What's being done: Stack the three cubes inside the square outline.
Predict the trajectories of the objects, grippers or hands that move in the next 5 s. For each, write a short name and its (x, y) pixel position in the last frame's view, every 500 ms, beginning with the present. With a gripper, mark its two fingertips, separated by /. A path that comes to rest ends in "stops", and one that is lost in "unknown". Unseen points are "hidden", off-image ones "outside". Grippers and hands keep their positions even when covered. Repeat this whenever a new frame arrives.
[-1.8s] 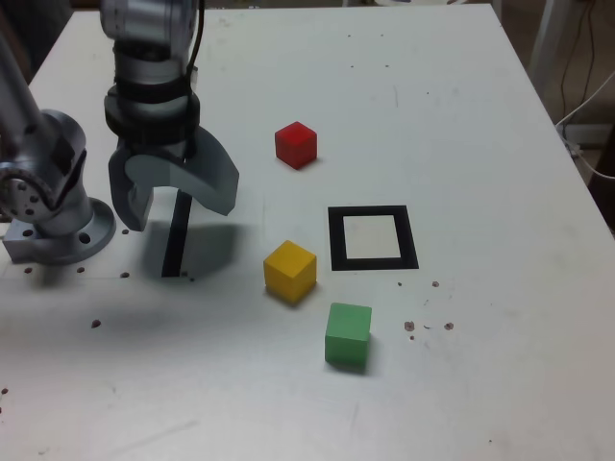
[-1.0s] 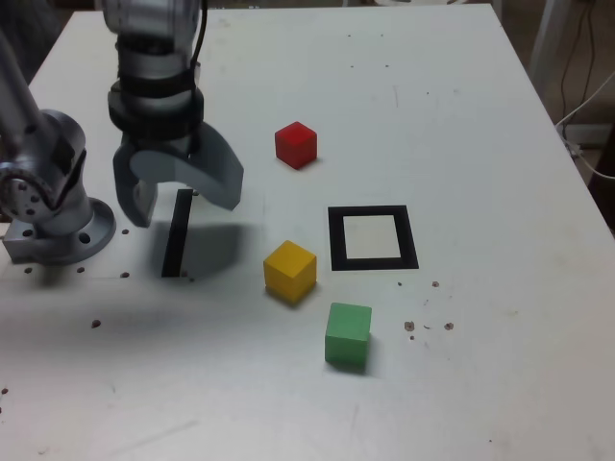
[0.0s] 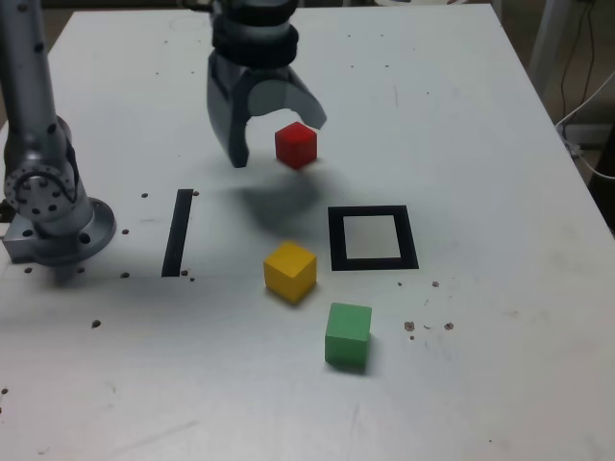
red cube: (296, 145) (296, 145) (296, 145) (296, 145) (294, 145) (332, 160) (345, 183) (358, 205) (367, 219) stops
gripper: (308, 147)/(237, 155) (320, 147)/(259, 153) (321, 154)/(276, 158) (294, 164)/(278, 165) (295, 163)/(279, 165) (334, 177)/(316, 177) (353, 208)/(333, 206) (362, 235)/(340, 233) (374, 237)/(349, 234) (424, 238)/(346, 230) (415, 214)/(335, 210)

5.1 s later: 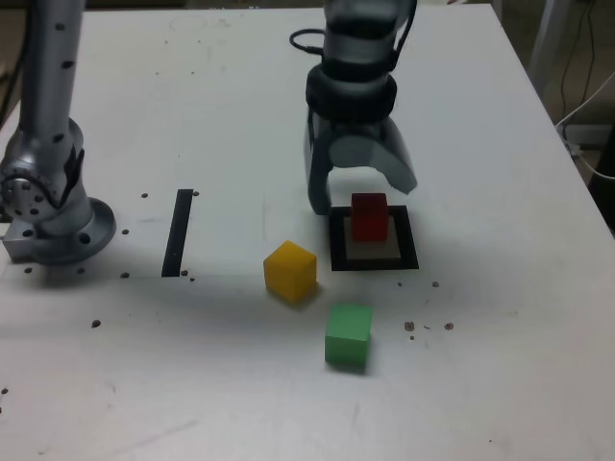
yellow cube: (290, 271) (290, 271) (290, 271) (290, 271) (290, 271) (290, 271) (283, 268) (283, 253) (317, 226) (351, 199) (372, 185)
gripper: (406, 204)/(326, 201) (351, 208)/(266, 199) (317, 235)/(235, 209) (333, 261)/(255, 227) (332, 282)/(265, 249) (301, 271)/(278, 260) (294, 270)/(276, 261) (289, 246)/(271, 238) (363, 191)/(343, 188) (376, 179)/(356, 178) (374, 184)/(354, 183)

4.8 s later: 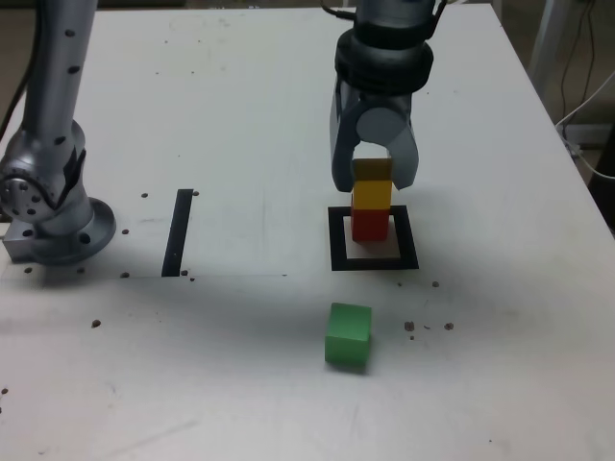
green cube: (348, 334) (348, 334) (348, 334) (348, 334) (348, 334) (348, 334) (348, 334) (348, 335) (344, 328) (322, 294) (335, 172)
gripper: (376, 183)/(356, 181) (408, 191)/(353, 186) (433, 195)/(350, 187) (408, 148)/(322, 144) (380, 237)/(283, 219) (377, 326)/(279, 296) (399, 360)/(309, 329) (351, 350)/(324, 341) (351, 350)/(327, 341) (329, 308)/(305, 300) (347, 185)/(321, 181)

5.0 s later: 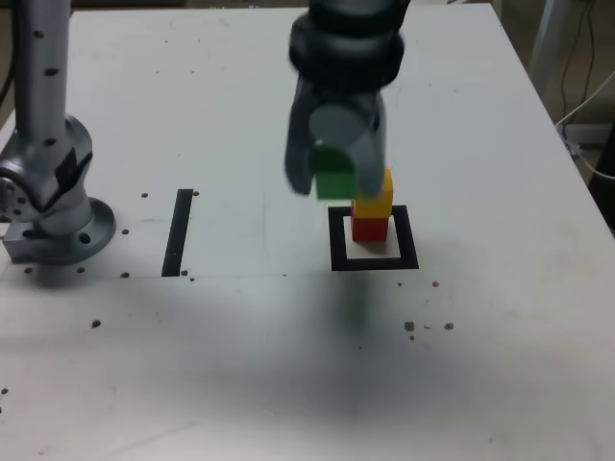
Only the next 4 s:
green cube: (335, 172) (360, 164) (381, 158) stops
gripper: (347, 185)/(321, 181) (374, 171)/(350, 168) (388, 174)/(365, 172) (389, 175)/(362, 172) (441, 178)/(354, 167) (430, 140)/(340, 133) (310, 132)/(220, 120) (230, 163)/(142, 149) (223, 208)/(138, 197)

